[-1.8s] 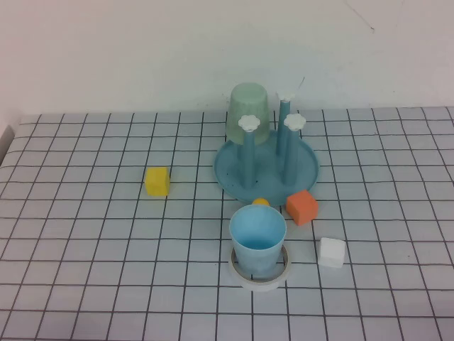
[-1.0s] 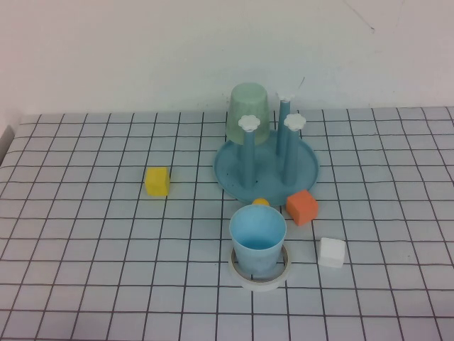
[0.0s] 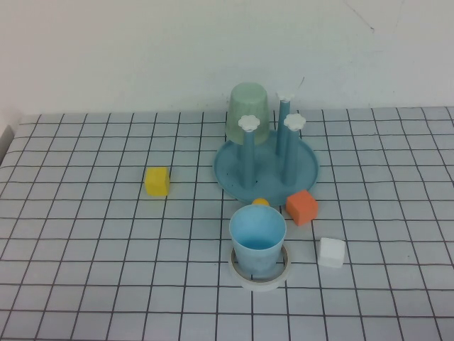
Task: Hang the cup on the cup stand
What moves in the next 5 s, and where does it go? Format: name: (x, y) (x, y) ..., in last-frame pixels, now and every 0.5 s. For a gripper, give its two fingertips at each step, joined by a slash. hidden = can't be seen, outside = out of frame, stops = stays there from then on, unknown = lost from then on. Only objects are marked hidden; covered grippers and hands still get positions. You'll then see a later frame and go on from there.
light blue cup: (258, 240) (258, 240) (258, 240) (258, 240) (258, 240) (254, 242) (249, 246) (244, 249) (203, 213) (170, 187) (165, 175)
white tape roll: (260, 264) (260, 264) (260, 264) (260, 264) (260, 264) (257, 264) (253, 265) (249, 266) stops
robot's left gripper: outside outside (19, 209)/(19, 209) (88, 189)/(88, 189) (203, 190)/(221, 200) (230, 212)/(255, 225) (233, 222)/(258, 234) (233, 231)/(234, 232) (179, 217)/(179, 217) (152, 198)/(152, 197) (153, 197)/(153, 196)
robot's right gripper: outside outside outside outside outside outside outside outside outside outside (402, 214)/(402, 214)

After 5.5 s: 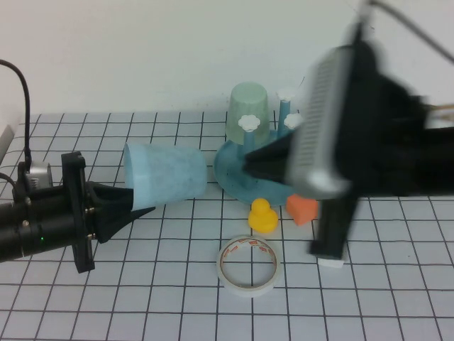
light blue cup: (165, 175) (165, 175) (166, 177) (168, 180) (168, 180) (168, 180) (162, 175) (157, 172) (154, 171) (158, 162) (173, 144)
robot's left gripper: (153, 197)/(153, 196) (153, 197)/(153, 196) (152, 196)/(152, 195) (152, 196)/(152, 195) (152, 196)/(152, 195) (152, 196)/(152, 195) (152, 196)/(152, 195) (151, 192)/(151, 192) (151, 191)/(151, 190) (150, 187)/(150, 187) (149, 184)/(149, 184)
robot's right gripper: (248, 166)/(248, 164) (218, 209)/(214, 146) (200, 178)/(222, 115) (184, 243)/(248, 210) (251, 258)/(301, 208) (226, 239)/(238, 171) (196, 209)/(195, 147) (172, 196)/(168, 137) (158, 189)/(156, 132) (160, 183)/(162, 131) (165, 178)/(168, 126)

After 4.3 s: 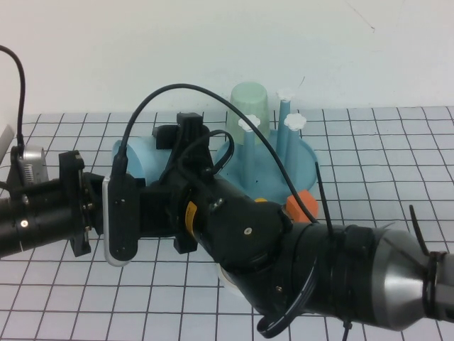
light blue cup: (152, 170) (167, 151) (181, 132) (211, 110) (276, 91) (284, 94) (265, 83) (256, 71) (254, 75) (256, 75) (266, 75)
robot's left gripper: (150, 188)/(150, 187) (149, 185)/(149, 185) (149, 189)/(150, 176) (132, 193)/(135, 168) (105, 157)/(110, 152) (27, 157)/(27, 157) outside outside outside outside outside
robot's right gripper: (159, 183)/(161, 130) (163, 180)/(166, 128) (173, 172)/(177, 120) (206, 121)/(234, 70) (265, 89)/(326, 79) (248, 85)/(292, 115) (228, 64)/(252, 119) (231, 36)/(230, 95) (238, 46)/(239, 102) (238, 46)/(239, 101) (262, 58)/(240, 101)

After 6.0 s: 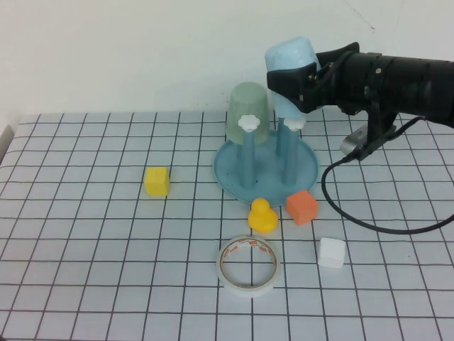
light blue cup: (293, 78) (287, 91) (286, 92) (285, 91) (285, 90) (284, 95) (288, 108) (289, 127) (288, 137) stops
robot's right gripper: (302, 65)/(272, 79) (295, 80)/(267, 95) (297, 70)/(269, 92) (292, 76)/(265, 95) (292, 76)/(265, 95) (292, 78)/(264, 97) (291, 82)/(264, 104) (290, 74)/(266, 106) (282, 46)/(278, 76) (285, 32)/(284, 32) outside

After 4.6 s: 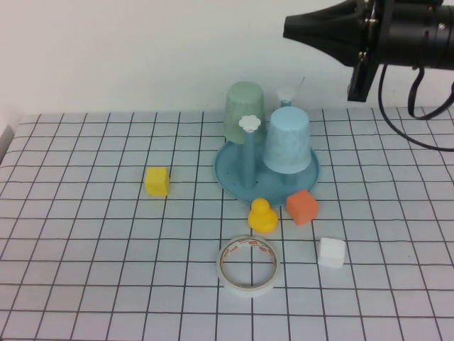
robot's right gripper: (286, 24)/(286, 24) outside outside outside outside outside outside stops

